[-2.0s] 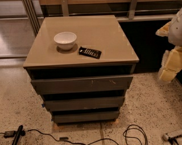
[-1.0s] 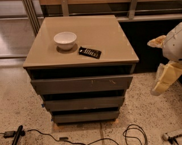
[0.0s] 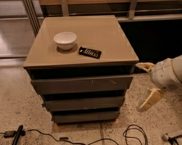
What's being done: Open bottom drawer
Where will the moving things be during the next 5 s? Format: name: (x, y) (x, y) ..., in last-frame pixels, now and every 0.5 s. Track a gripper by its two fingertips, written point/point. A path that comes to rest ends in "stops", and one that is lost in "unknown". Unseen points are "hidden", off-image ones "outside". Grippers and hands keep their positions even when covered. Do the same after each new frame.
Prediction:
robot gripper with yellow fingers: (136, 65)/(139, 110) (131, 71)/(134, 115) (123, 83)/(126, 123) (119, 89)/(120, 128) (120, 88)/(116, 125) (122, 84)/(115, 120) (121, 84)/(115, 120) (120, 87)/(114, 122) (122, 91)/(116, 125) (121, 97)/(115, 128) (118, 102)/(113, 132)

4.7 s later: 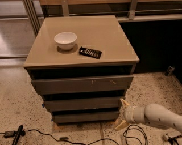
robot gripper with yellow fingers: (120, 99)/(114, 129) (117, 104)/(112, 134) (115, 106)/(111, 136) (109, 110)/(106, 139) (105, 111)/(103, 138) (104, 111)/(101, 136) (102, 110)/(100, 134) (102, 110)/(99, 132) (102, 110)/(98, 131) (102, 110)/(97, 128) (101, 110)/(96, 123)

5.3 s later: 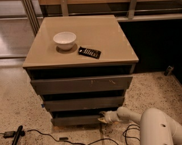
gray drawer: (85, 117) (85, 118) (84, 119) (85, 120) (85, 121) (85, 120) (85, 120) (85, 120) (85, 121) (85, 123) (85, 123)
robot gripper with yellow fingers: (99, 113)/(98, 119) (99, 115)/(98, 121) (98, 117)/(98, 122) (99, 119)/(98, 124) (99, 121)/(98, 126) (100, 120)/(98, 127) (100, 117)/(98, 129) (102, 115)/(98, 131) (101, 121)/(100, 127) (101, 125)/(100, 130) (101, 124)/(100, 130)

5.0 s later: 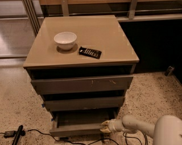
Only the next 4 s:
gray drawer: (85, 123) (85, 122) (85, 122) (85, 122) (85, 123) (85, 125) (84, 127) stops
robot gripper with yellow fingers: (101, 124)/(100, 130) (101, 123)/(100, 130) (102, 120)/(100, 132) (101, 122)/(100, 129) (102, 125)/(101, 131) (103, 129)/(102, 135) (104, 131)/(102, 137) stops

